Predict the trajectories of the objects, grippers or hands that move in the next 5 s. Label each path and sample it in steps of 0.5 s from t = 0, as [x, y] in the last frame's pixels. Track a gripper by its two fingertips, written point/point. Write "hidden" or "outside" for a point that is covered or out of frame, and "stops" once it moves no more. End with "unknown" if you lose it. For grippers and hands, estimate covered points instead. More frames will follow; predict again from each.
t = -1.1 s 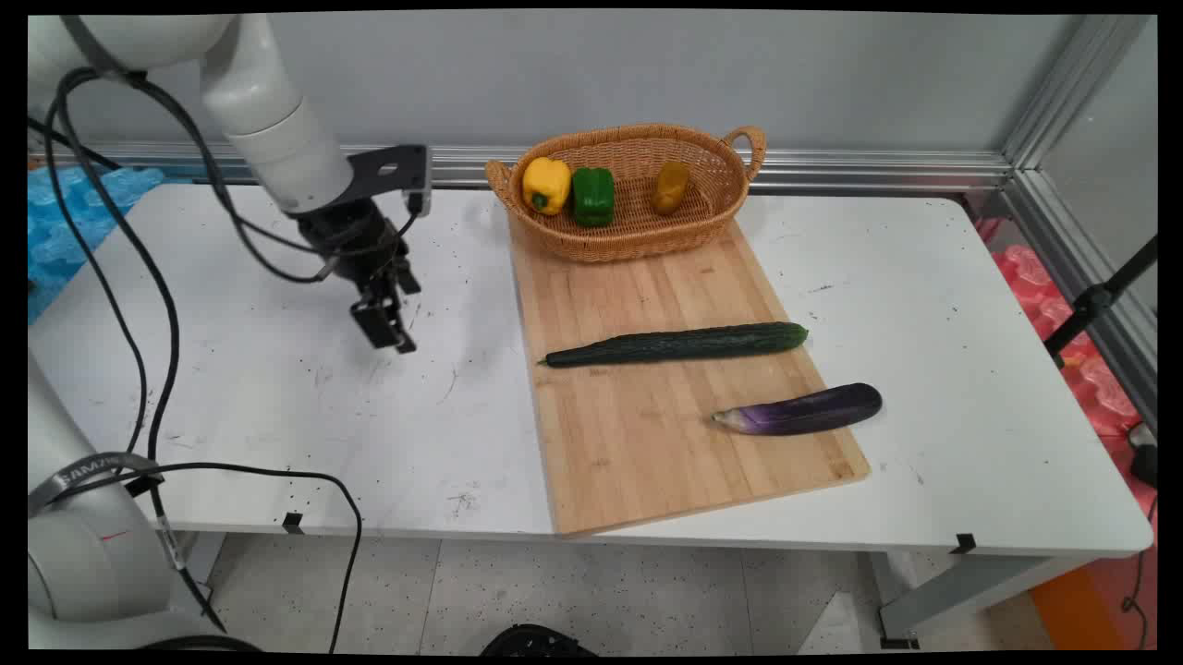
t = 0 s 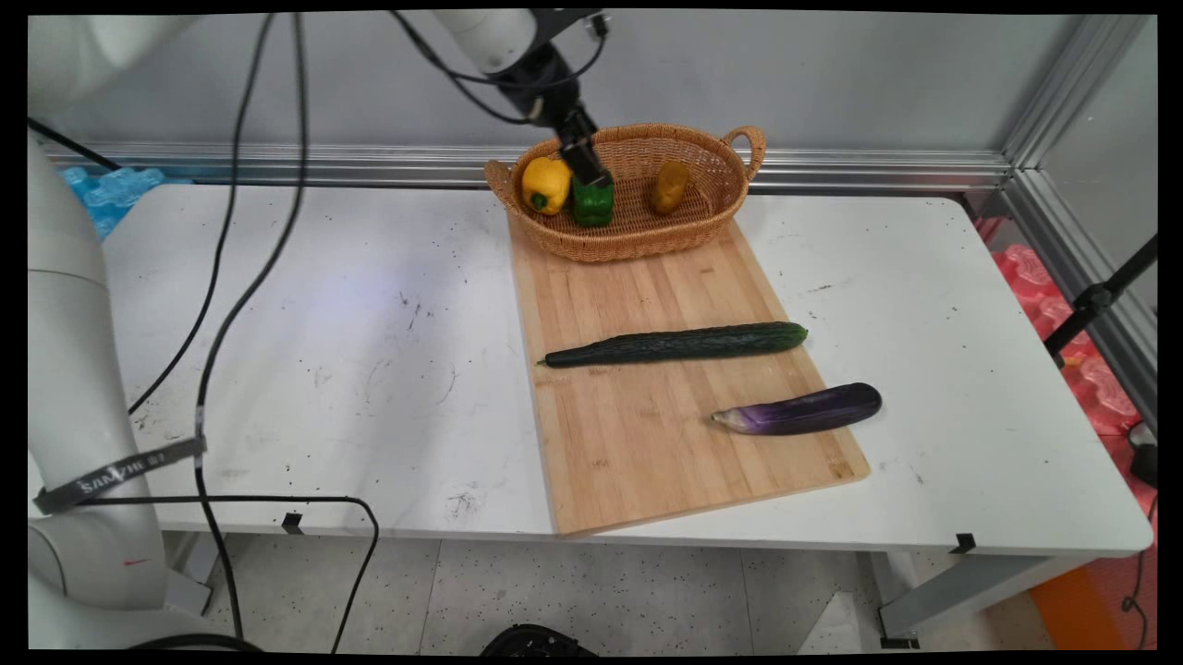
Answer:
yellow-brown potato: [671, 185] [671, 185] [671, 185] [670, 187] [670, 189] [674, 185] [695, 168] [697, 207] [699, 247] [694, 297] [681, 354]
black robot gripper: [603, 185]/[595, 142] [660, 167]/[648, 133] [686, 172]/[671, 140] [685, 184]/[670, 154] [684, 196]/[668, 168] [688, 200]/[672, 174] [706, 185]/[692, 157] [708, 228]/[695, 196] [711, 271]/[699, 236] [704, 323]/[693, 285] [689, 380]/[679, 339]

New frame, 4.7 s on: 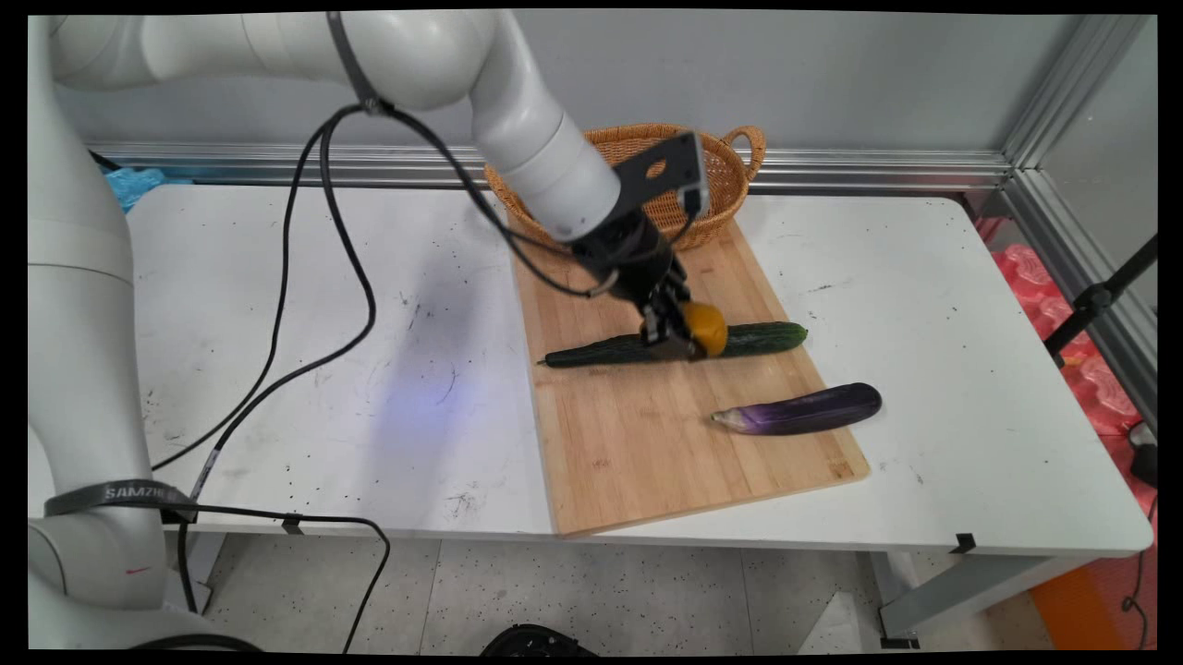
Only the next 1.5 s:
yellow-brown potato: [688, 331] [675, 374] [665, 390] [654, 404]
black robot gripper: [695, 357]/[686, 316] [683, 402]/[674, 359] [676, 417]/[667, 374] [669, 430]/[661, 386]

